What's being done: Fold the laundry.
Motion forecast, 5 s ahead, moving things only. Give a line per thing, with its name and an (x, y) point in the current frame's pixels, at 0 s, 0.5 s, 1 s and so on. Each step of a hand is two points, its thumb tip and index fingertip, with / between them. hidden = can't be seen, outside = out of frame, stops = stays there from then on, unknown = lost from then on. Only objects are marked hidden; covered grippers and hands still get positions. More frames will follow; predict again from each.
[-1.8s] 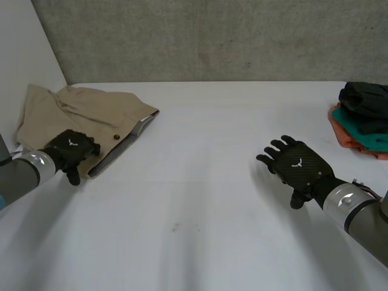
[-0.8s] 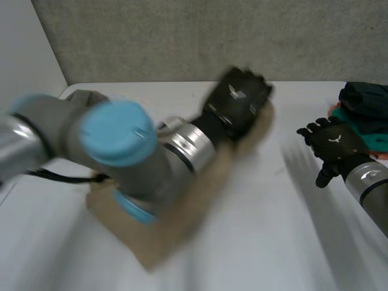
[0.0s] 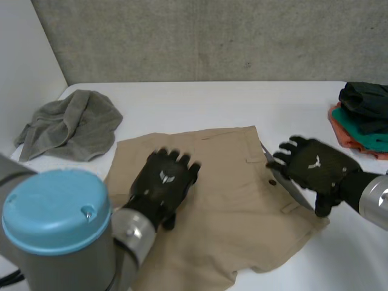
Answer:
tan shorts: (203, 203) (203, 203) (203, 203) (204, 200) (206, 196) (208, 188) (213, 119) (204, 101) (201, 136) (203, 149) (203, 149)
left robot hand: (169, 227)/(197, 165) (165, 262)/(177, 235) (166, 283)/(176, 261) (155, 258)/(174, 222) (143, 224)/(165, 182) (130, 176)/(148, 141) outside (126, 105)/(134, 82) (128, 143)/(138, 113) (127, 207)/(141, 173) (131, 200)/(145, 173)
right robot hand: (321, 214)/(269, 165) (312, 235)/(288, 217) (304, 224)/(281, 203) (319, 229)/(285, 194) (332, 208)/(296, 171) (343, 149)/(317, 126) (322, 63)/(311, 45) (289, 81)/(277, 56) (276, 151)/(260, 124) (275, 173)/(259, 147) (274, 176)/(258, 150)

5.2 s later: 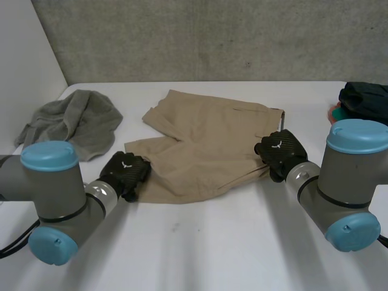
tan shorts: (203, 149) (209, 150) (217, 193) (230, 158) (234, 160) (246, 166) (210, 167) (212, 174) (211, 175) (211, 175) (227, 146)
left robot hand: (133, 197)/(147, 173) (121, 192)/(137, 164) (147, 223)/(170, 192) (170, 120)/(180, 97) (172, 134)/(188, 94) (164, 158)/(179, 103) (133, 147)/(145, 87) (189, 147)/(199, 93) (187, 150)/(201, 95) (210, 140)/(246, 77) (211, 149)/(250, 84)
right robot hand: (274, 177)/(258, 152) (288, 182)/(268, 156) (309, 215)/(284, 191) (291, 144)/(278, 117) (305, 153)/(289, 110) (338, 173)/(323, 147) (176, 176)/(161, 144) (239, 161)/(220, 107) (256, 170)/(233, 119) (235, 203)/(210, 152) (239, 165)/(219, 120)

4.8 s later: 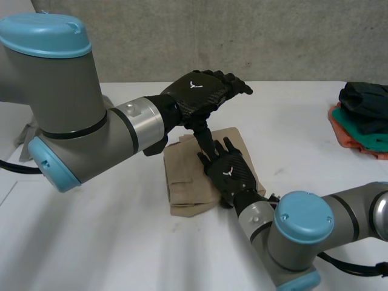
tan shorts: (211, 174) (250, 105) (288, 92) (326, 93) (365, 95) (372, 95) stops
grey towel: (72, 127) (72, 127) hidden hidden hidden (72, 127) (72, 126) (78, 117) (86, 104) (133, 120) (175, 110)
left robot hand: (213, 156)/(250, 92) (208, 137)/(248, 72) (213, 130)/(257, 61) (221, 128)/(268, 53) (229, 125)/(279, 45) (120, 133)/(149, 76) (66, 151)/(82, 122) (81, 114)/(92, 92) (97, 55)/(108, 36) (139, 29)/(156, 12) (96, 47)/(109, 25)
right robot hand: (225, 204)/(200, 155) (260, 106)/(248, 67) outside outside outside (289, 195)/(250, 150) (289, 199)/(249, 154) (289, 189)/(257, 140) (291, 167)/(271, 114) (203, 172)/(207, 134) (257, 98)/(251, 70)

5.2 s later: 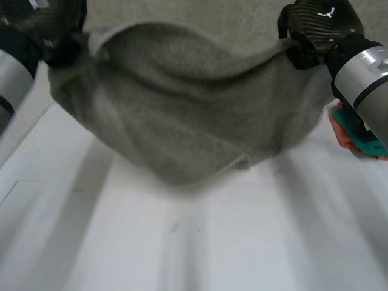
grey towel: (191, 103) (188, 171) (185, 21) (194, 74) (203, 126) (215, 148) (229, 148) (243, 148) (230, 111) (197, 71) (196, 143)
left robot hand: (70, 58)/(80, 33) (111, 147)/(122, 123) outside outside (102, 132)/(112, 109) (97, 136)/(107, 116) (90, 144)/(99, 127) (82, 153)/(91, 138) (85, 167)/(94, 154) outside (99, 157)/(108, 134)
right robot hand: (296, 59)/(282, 35) (255, 159)/(239, 139) (297, 13)/(290, 2) (297, 87)/(284, 66) (296, 160)/(279, 130) (311, 168)/(292, 136) (336, 132)/(318, 105) (361, 96)/(344, 73) (352, 109)/(332, 88) outside (297, 142)/(286, 121)

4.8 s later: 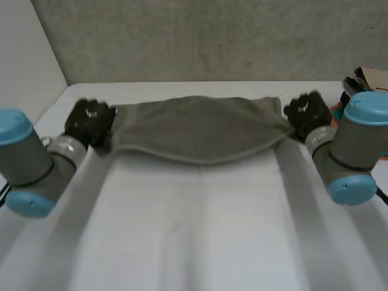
grey towel: (197, 127) (195, 167) (194, 181) (194, 179) (196, 179) (232, 185) (230, 190) (215, 192) (209, 193) (194, 196) (194, 197)
left robot hand: (105, 149)/(112, 124) (90, 169)/(101, 148) (89, 176)/(105, 142) (93, 175)/(111, 124) (96, 179)/(115, 123) (95, 179)/(114, 122) (93, 178)/(112, 119) (97, 179)/(115, 118) (102, 177)/(121, 114) (138, 185)/(154, 122) (194, 194)/(210, 133)
right robot hand: (297, 136)/(287, 113) (298, 151)/(285, 134) (285, 142)/(269, 120) (302, 160)/(282, 122) (323, 179)/(307, 149) (350, 164)/(337, 142) (236, 181)/(224, 156) (214, 205)/(202, 178) (231, 207)/(218, 180) (187, 203)/(174, 164) (226, 210)/(205, 156)

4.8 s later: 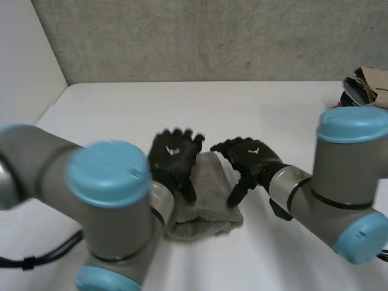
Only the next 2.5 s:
grey towel: (195, 196) (193, 197) (190, 198) (191, 188) (244, 104) (385, 53)
left robot hand: (192, 199)/(201, 138) (197, 187)/(223, 125) (202, 175)/(245, 112) (201, 175)/(243, 115) (185, 141)/(224, 74) (187, 129)/(222, 56)
right robot hand: (232, 203)/(212, 149) (218, 221)/(194, 168) (204, 239)/(176, 187) (199, 218)/(179, 185) (252, 109)/(242, 68) outside

